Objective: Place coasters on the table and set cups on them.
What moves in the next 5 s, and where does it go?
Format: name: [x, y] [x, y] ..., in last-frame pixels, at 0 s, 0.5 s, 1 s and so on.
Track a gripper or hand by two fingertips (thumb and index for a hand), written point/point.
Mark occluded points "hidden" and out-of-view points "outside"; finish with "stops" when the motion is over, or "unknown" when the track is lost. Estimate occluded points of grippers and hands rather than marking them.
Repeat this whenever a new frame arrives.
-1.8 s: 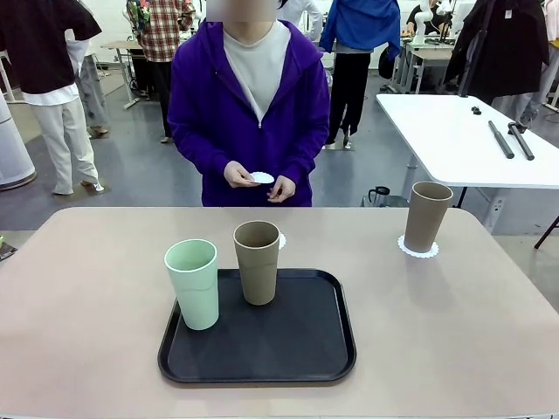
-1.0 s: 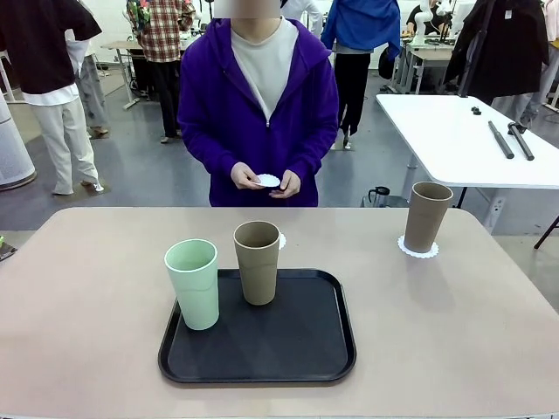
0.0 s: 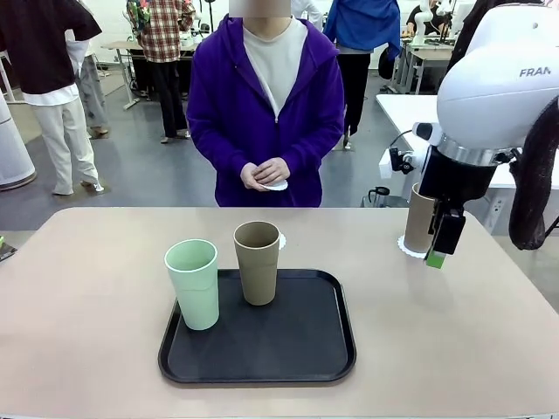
white scalloped coaster: [274, 184] [274, 183] [273, 182] [272, 181] [272, 180] [272, 177] stops
hand on the right: [258, 169]/[255, 178] [270, 176]/[268, 184] [282, 183]/[280, 190] [294, 189]/[293, 195] [305, 196]/[305, 201] [310, 200]/[312, 207] [316, 205]/[319, 212] stops
robot's right gripper: [435, 234]/[432, 264] [433, 223]/[431, 253] [380, 209]/[386, 237] [369, 202]/[375, 231] [369, 202]/[375, 231] [368, 201]/[373, 230] [362, 198]/[366, 223] [336, 228]/[336, 251] [321, 242]/[322, 270] [322, 243]/[323, 271] [303, 256]/[300, 280]

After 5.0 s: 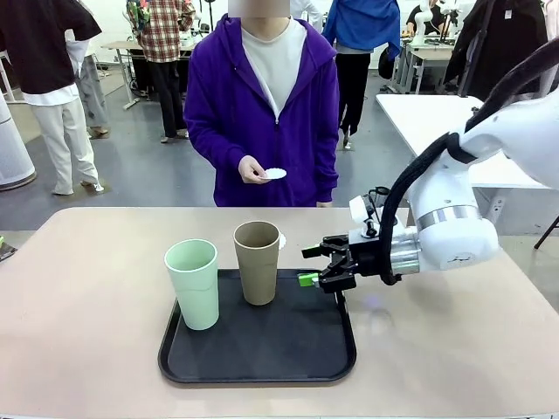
brown cup: [258, 262] [258, 262] [258, 262] [258, 262] [258, 262] [257, 262] [255, 261] [239, 217] [222, 174] [237, 167] [276, 151]
robot's right gripper: [303, 256]/[300, 280] [283, 263]/[281, 290] [276, 262]/[274, 289] [267, 263]/[266, 290] [258, 264]/[257, 291] [243, 273]/[242, 286] [243, 271]/[243, 284] [230, 222]/[227, 244] [221, 187]/[212, 209] [225, 186]/[218, 208] [267, 161]/[261, 175]

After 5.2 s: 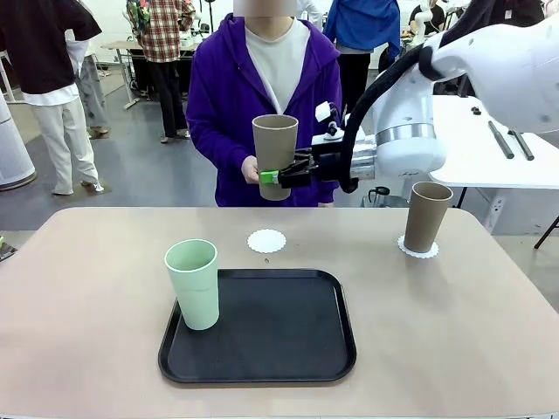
brown cup: [275, 156] [266, 168] [266, 170] [268, 177] [269, 191] [268, 202] [265, 209] stops
robot's right gripper: [267, 165]/[261, 177] [258, 176]/[252, 188] [258, 177]/[252, 189] [262, 186]/[256, 199] [262, 200]/[257, 213] [260, 209]/[255, 223] [259, 215]/[254, 228] [260, 217]/[255, 231] [263, 217]/[257, 232] [269, 216]/[262, 231] [282, 222]/[274, 238]

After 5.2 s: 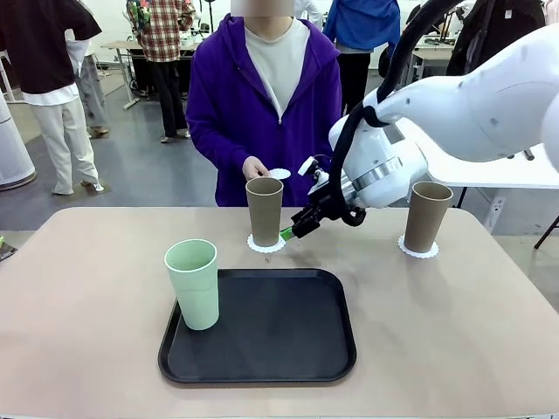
robot's right gripper: [297, 222]/[286, 236] [355, 216]/[330, 228] [328, 147]/[290, 159] [331, 152]/[292, 165] [328, 147]/[289, 160] [328, 147]/[289, 160] [403, 173]/[359, 172] [479, 209]/[432, 202] [474, 210]/[430, 198] [509, 212]/[501, 170] [505, 223]/[518, 172]

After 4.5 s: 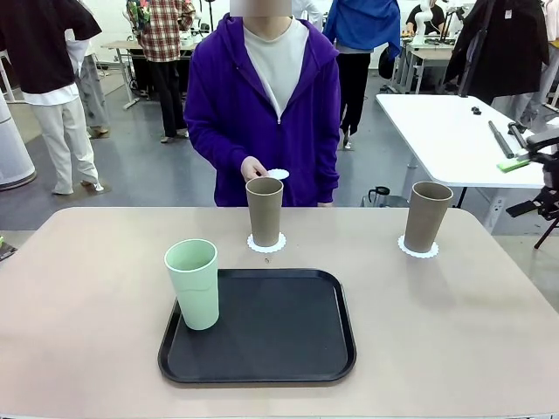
white scalloped coaster: [277, 175] [274, 175] [233, 190] [167, 215] [100, 240] [95, 251] stops
hand on the left: [267, 175]/[271, 181] [265, 175]/[268, 181] [225, 189]/[224, 193] [160, 212]/[155, 212] [95, 235]/[85, 231] [129, 232]/[120, 228] [227, 192]/[223, 196] [252, 186]/[250, 193] [254, 185]/[252, 192] [256, 184]/[254, 191] [261, 183]/[258, 190]
robot's left gripper: outside/[1, 241] outside/[1, 241] outside/[1, 241] outside/[1, 241] outside/[1, 241] outside/[1, 241] outside/[1, 241] outside/[1, 241] outside/[1, 241] [13, 175]/[20, 208] [49, 188]/[47, 189]
robot's right gripper: [509, 212]/[501, 170] [505, 223]/[518, 172] [514, 233]/[524, 183] stops

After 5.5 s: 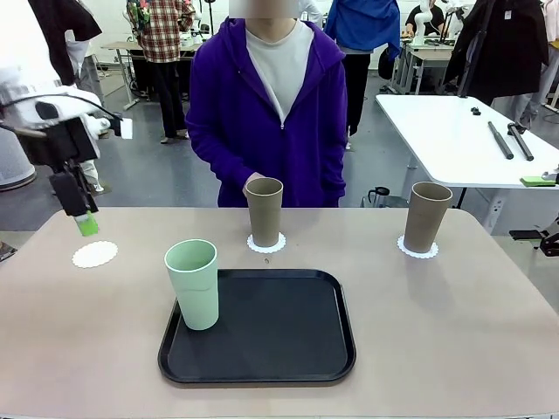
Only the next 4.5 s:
robot's left gripper: [92, 234]/[93, 215] [98, 239]/[99, 220] [104, 240]/[109, 219] [106, 234]/[119, 212] [108, 269]/[133, 240] [109, 274]/[136, 245] [127, 288]/[148, 259] [147, 296]/[166, 265] [159, 294]/[178, 264] [172, 299]/[191, 270]

